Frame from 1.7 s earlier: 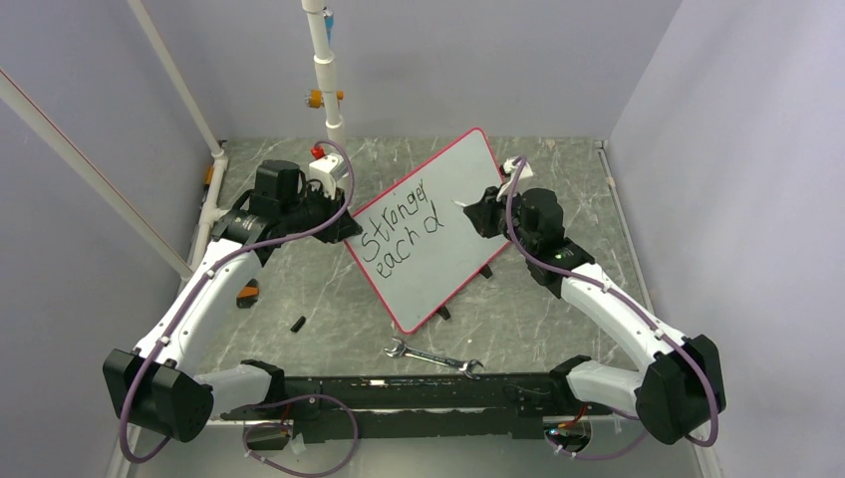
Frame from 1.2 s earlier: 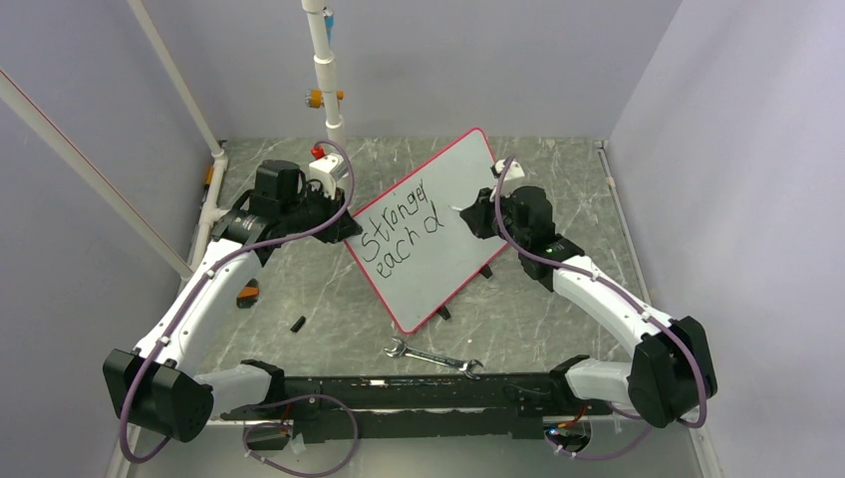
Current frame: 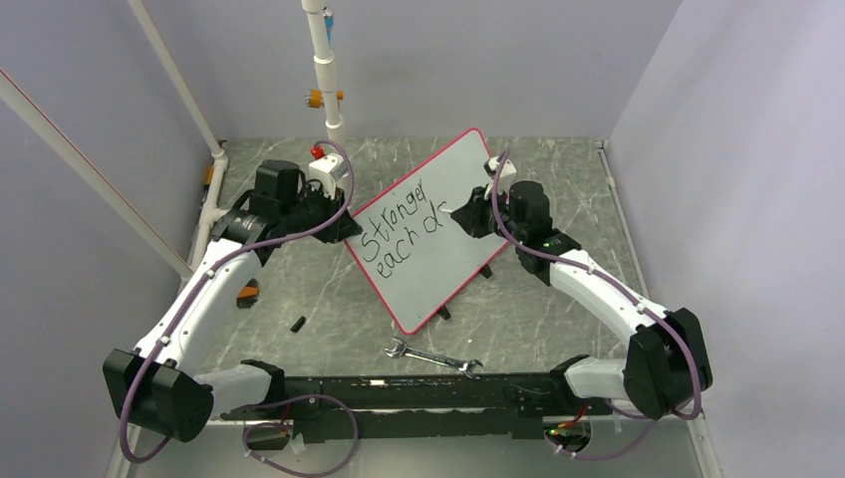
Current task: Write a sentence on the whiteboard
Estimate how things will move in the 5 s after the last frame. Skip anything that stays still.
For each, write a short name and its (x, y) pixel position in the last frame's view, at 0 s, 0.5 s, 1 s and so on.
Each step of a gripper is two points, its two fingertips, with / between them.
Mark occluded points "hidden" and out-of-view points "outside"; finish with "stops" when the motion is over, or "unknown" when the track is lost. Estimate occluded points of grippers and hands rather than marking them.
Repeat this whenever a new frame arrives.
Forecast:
white marker: (457, 215) (459, 222) (463, 217) (464, 217) (464, 217) (465, 217) (467, 218) (468, 207) (469, 199) (469, 204) (470, 209)
robot's right gripper: (452, 214)/(455, 213) (456, 221)/(459, 220) (459, 215)/(462, 215) (457, 206)/(460, 205) (458, 210)/(461, 209) (460, 215)/(464, 214) (465, 218)/(468, 217) (469, 212)/(472, 211) (465, 197)/(468, 196) (462, 198)/(466, 198) (464, 211)/(467, 210)

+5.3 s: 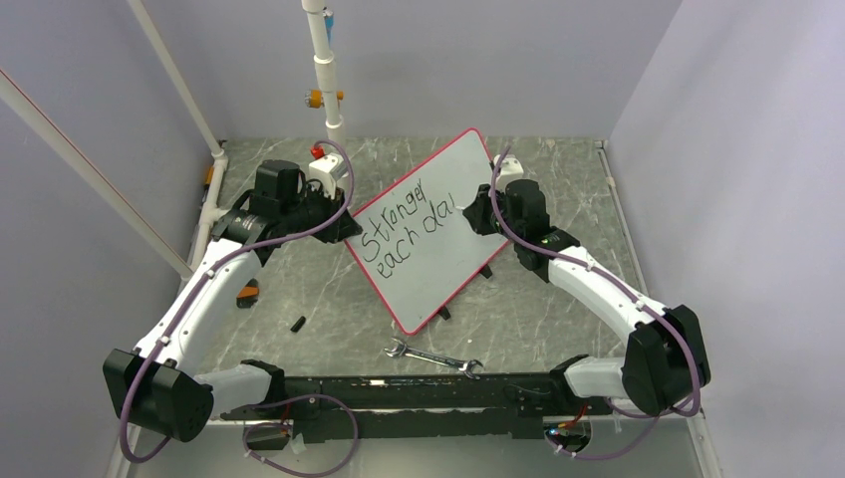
robot's right gripper: (466, 211)/(469, 211) (467, 209)/(470, 208) (465, 197)/(468, 197) (463, 195)/(467, 194) (467, 205)/(470, 204) (470, 222)/(473, 222) (467, 228)/(470, 228) (463, 228)/(466, 227) (478, 213)/(482, 213) (482, 222)/(485, 222) (478, 221)/(481, 220)

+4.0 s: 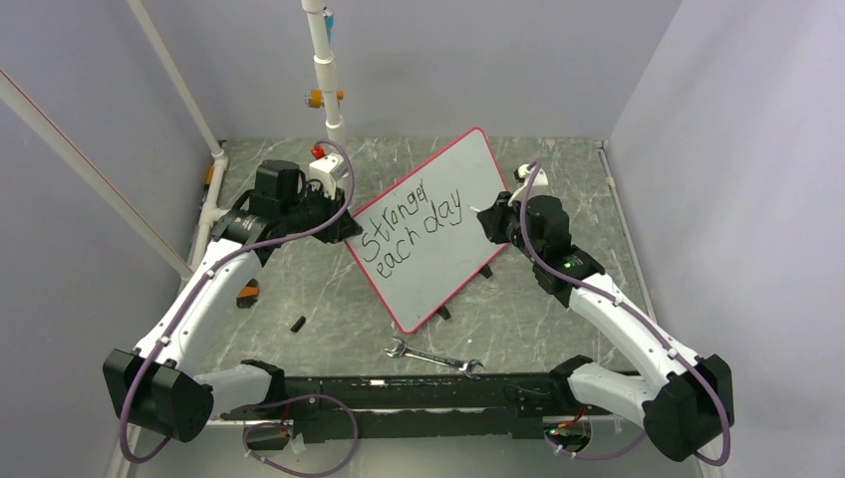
white marker: (485, 215) (483, 219) (481, 221) (479, 221) (489, 219) (502, 213) (507, 215) (506, 216) (504, 220) stops
robot's left gripper: (355, 226)/(358, 228) (355, 226)/(358, 228) (355, 226)/(358, 228) (355, 226)/(358, 228) (355, 227)/(359, 228) (358, 232)/(361, 233) (359, 260)/(362, 261) (360, 261)/(364, 262) (358, 259)/(363, 261) (353, 257)/(362, 260) (350, 249)/(366, 255)
robot's right gripper: (480, 214)/(484, 213) (481, 222)/(485, 222) (477, 220)/(481, 220) (476, 220)/(480, 220) (484, 219)/(487, 219) (502, 212)/(506, 212) (505, 214)/(509, 214) (505, 215)/(508, 215) (503, 220)/(506, 220) stops

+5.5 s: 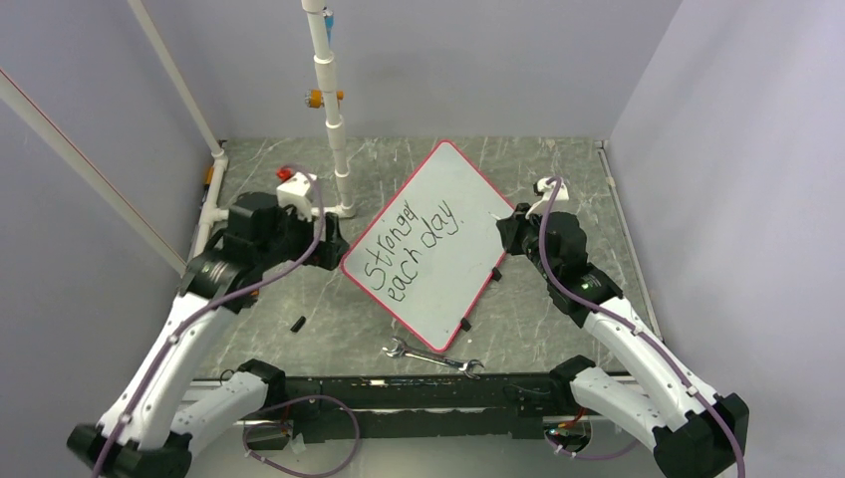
white marker: (503, 223) (501, 222) (503, 223) (505, 225) (506, 226) (505, 227) (505, 228) (504, 229) (505, 230) (495, 231) (477, 232)
black marker cap: (298, 324) (298, 324) (299, 324) (300, 325) (301, 326) (302, 329) (302, 333) (305, 331) (309, 330) (308, 316) (305, 292)
robot's left gripper: (310, 232)/(347, 245) (274, 293)/(313, 286) (276, 321)/(309, 306) (291, 320)/(322, 306) (306, 314)/(330, 303) (300, 325)/(331, 311) (283, 328)/(315, 310) (284, 347)/(303, 325) (292, 336)/(297, 330) (310, 314)/(310, 314) (298, 281)/(298, 281)
robot's right gripper: (500, 221)/(504, 221) (498, 221)/(501, 220) (502, 223)/(505, 223) (502, 223)/(506, 223) (504, 225)/(507, 225) (503, 226)/(507, 226) (504, 228)/(507, 228) (502, 229)/(506, 228) (504, 230)/(507, 229) (505, 232)/(508, 231) (475, 235)/(478, 233)

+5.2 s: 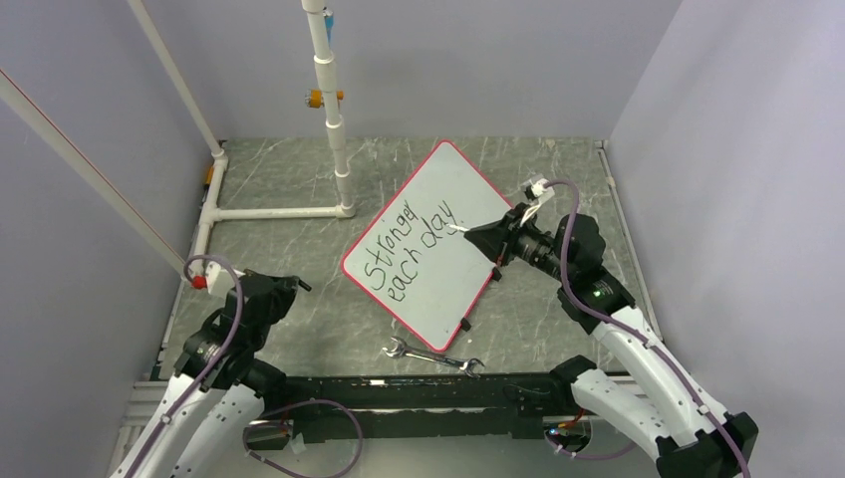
white marker: (470, 232) (432, 232) (399, 230) (380, 227) (361, 225) (354, 225) (351, 226) stops
black marker cap: (304, 284) (303, 264) (307, 243) (311, 233) (315, 222) stops
robot's left gripper: (294, 278)/(294, 278) (291, 258)/(291, 258) (298, 234)/(298, 234) (305, 221)/(305, 221) stops
robot's right gripper: (466, 232)/(469, 230) (424, 233)/(426, 231) (394, 230)/(396, 227) (370, 227)/(372, 225) (357, 226)/(359, 224) (348, 227)/(350, 224) stops

